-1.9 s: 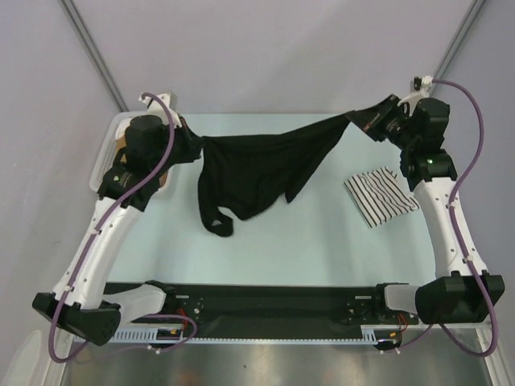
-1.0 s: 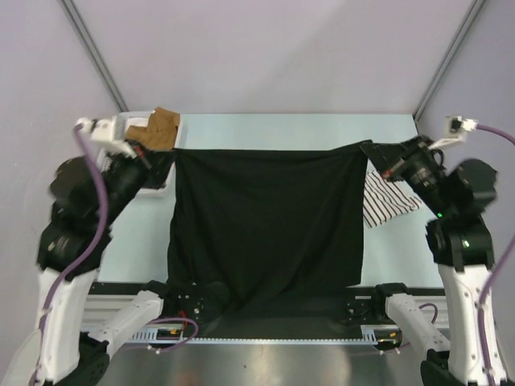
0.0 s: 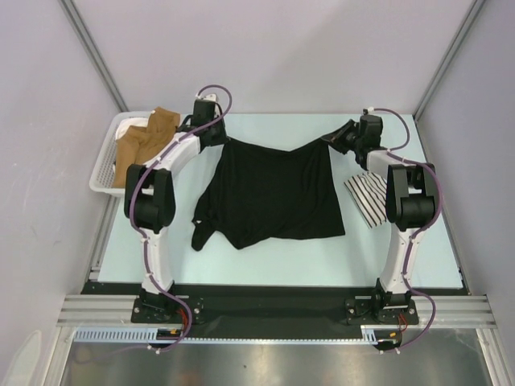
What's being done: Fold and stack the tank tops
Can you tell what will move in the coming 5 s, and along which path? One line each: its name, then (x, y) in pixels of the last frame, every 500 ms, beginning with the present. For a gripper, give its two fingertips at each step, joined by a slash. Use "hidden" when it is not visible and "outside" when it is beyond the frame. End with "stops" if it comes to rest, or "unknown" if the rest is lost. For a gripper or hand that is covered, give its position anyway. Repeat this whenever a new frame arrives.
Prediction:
black tank top: (274, 193) (274, 198) (272, 203) (271, 204) (270, 205) (270, 205) (270, 205) (275, 207) (280, 208) (278, 208) (275, 208)
robot's left gripper: (226, 139)/(226, 139) (219, 161)/(219, 161) (218, 170)/(218, 170) (219, 186)/(219, 186) (202, 197)/(220, 192) (191, 206)/(212, 198) (192, 204)/(211, 196) (188, 206)/(208, 197) (190, 209)/(208, 201) (208, 217)/(211, 217) (185, 184)/(185, 184)
robot's right gripper: (324, 138)/(324, 138) (328, 148)/(328, 148) (331, 170)/(331, 170) (334, 173)/(334, 173) (336, 186)/(343, 193) (340, 202)/(352, 212) (337, 226)/(349, 236) (355, 235)/(355, 235) (364, 236)/(364, 236) (364, 236)/(364, 236) (365, 241)/(365, 241)

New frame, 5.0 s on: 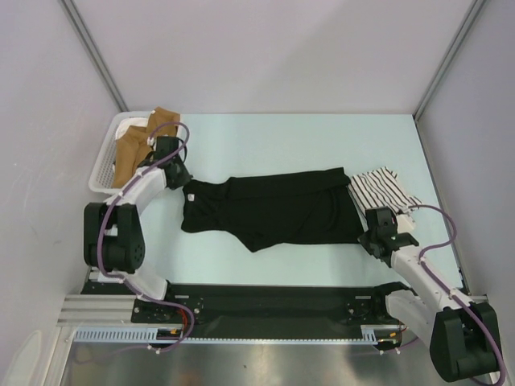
robot's left gripper: (185, 183)/(185, 183) (173, 185)/(174, 184) (176, 187)/(193, 179) (197, 225)/(218, 218) (241, 243)/(252, 242) (255, 243)/(255, 243) (237, 249)/(237, 249) (232, 254)/(245, 252) (239, 252)/(249, 251) (241, 246)/(241, 246) (245, 222)/(245, 222)
robot's right gripper: (366, 242)/(366, 242) (365, 245)/(365, 245) (364, 245)/(364, 245) (363, 245)/(363, 245) (362, 244)/(362, 244) (362, 243)/(362, 243) (365, 245)/(365, 245) (364, 247)/(364, 247) (366, 247)/(366, 247) (366, 237)/(366, 237) (358, 207)/(358, 207)

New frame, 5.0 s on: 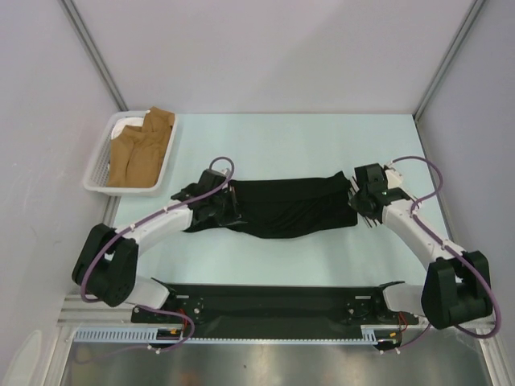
black tank top: (272, 206) (269, 203) (267, 202) (267, 201) (267, 201) (267, 201) (267, 201) (271, 201) (256, 203) stops
folded striped tank top: (381, 196) (381, 196) (381, 196) (382, 196) (387, 191) (404, 186) (409, 185) stops
robot's left gripper: (245, 220)/(245, 220) (237, 213)/(237, 213) (226, 204)/(238, 198) (215, 197)/(232, 191) (214, 210)/(231, 203) (208, 236)/(223, 230) (209, 234)/(223, 225) (216, 194)/(228, 184) (265, 135)/(279, 126) (220, 155)/(240, 145) (209, 225)/(229, 218)
robot's right gripper: (358, 206)/(358, 206) (357, 193)/(357, 193) (349, 188)/(355, 192) (353, 193)/(362, 200) (363, 193)/(369, 201) (362, 177)/(374, 190) (327, 161)/(343, 167) (323, 198)/(339, 201) (277, 261)/(296, 258) (299, 209)/(314, 214) (278, 164)/(293, 172)

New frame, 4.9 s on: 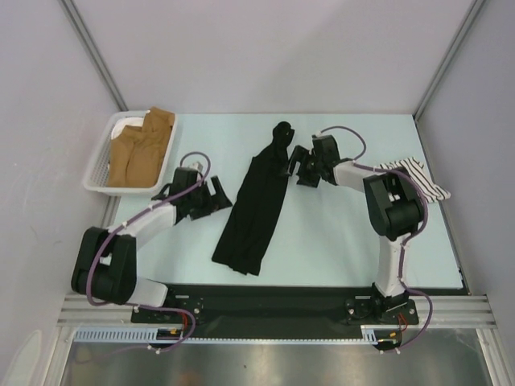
black tank top: (257, 203) (257, 203) (263, 192) (269, 187) (269, 186) (270, 182) (270, 182) (272, 187) (272, 196) (272, 197) (274, 201)
robot's left gripper: (211, 212)/(231, 204) (210, 236)/(230, 230) (228, 241)/(242, 238) (243, 246)/(251, 244) (234, 244)/(250, 239) (225, 238)/(239, 233) (234, 235)/(239, 233) (250, 246)/(250, 246) (245, 261)/(249, 260) (239, 260)/(247, 258) (241, 259)/(248, 257)
robot's right gripper: (282, 174)/(298, 182) (272, 148)/(287, 154) (283, 141)/(283, 141) (286, 134)/(298, 142) (292, 152)/(299, 156) (293, 147)/(296, 149) (298, 173)/(305, 178) (290, 229)/(298, 232) (300, 250)/(308, 253) (299, 259)/(299, 259) (303, 265)/(303, 265)

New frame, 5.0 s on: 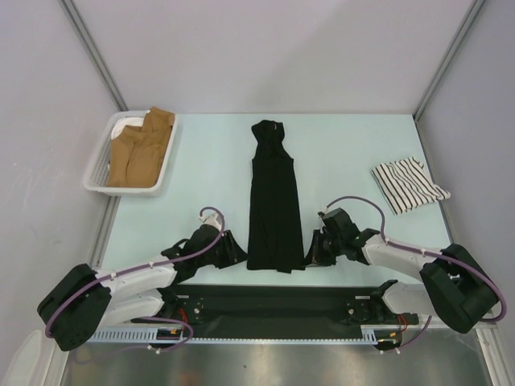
robot's left gripper: (241, 259)/(248, 257) (240, 260)/(249, 257) (248, 260)/(255, 259) (259, 260)/(260, 260) (255, 263)/(255, 263) (252, 265)/(256, 264) (239, 252)/(254, 247) (225, 221)/(241, 215) (241, 185)/(254, 180) (254, 173)/(255, 173) (249, 169)/(265, 162)
robot's right gripper: (303, 265)/(303, 265) (303, 260)/(312, 262) (279, 200)/(286, 200) (251, 170)/(256, 172) (252, 166)/(252, 166) (249, 156)/(251, 158) (248, 145)/(252, 149) (283, 192)/(295, 197) (301, 246)/(314, 248) (305, 256)/(305, 256) (313, 265)/(313, 265)

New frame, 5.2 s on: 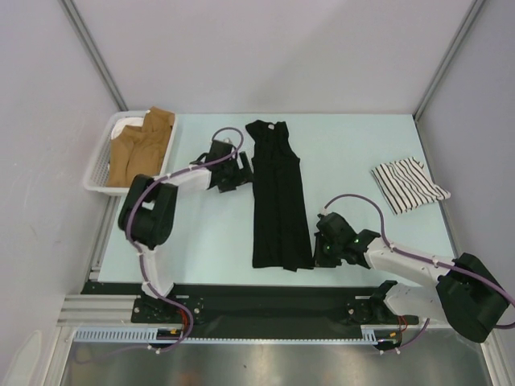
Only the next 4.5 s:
black tank top: (278, 199) (279, 200) (280, 201) (280, 201) (279, 203) (278, 196) (278, 182) (277, 175) (277, 172) (277, 171)
robot's left gripper: (236, 187)/(255, 180) (246, 243)/(264, 242) (257, 262)/(264, 261) (254, 269)/(257, 268) (248, 270)/(248, 270) (249, 253)/(249, 253) (249, 213)/(249, 213) (246, 187)/(246, 187) (250, 170)/(250, 170) (235, 177)/(254, 171)
robot's right gripper: (312, 265)/(312, 265) (313, 266)/(313, 266) (314, 266)/(314, 266) (314, 266)/(314, 266) (316, 265)/(316, 265) (310, 246)/(310, 246) (307, 211)/(307, 211) (303, 182)/(303, 182) (304, 166)/(304, 166) (302, 172)/(317, 177)

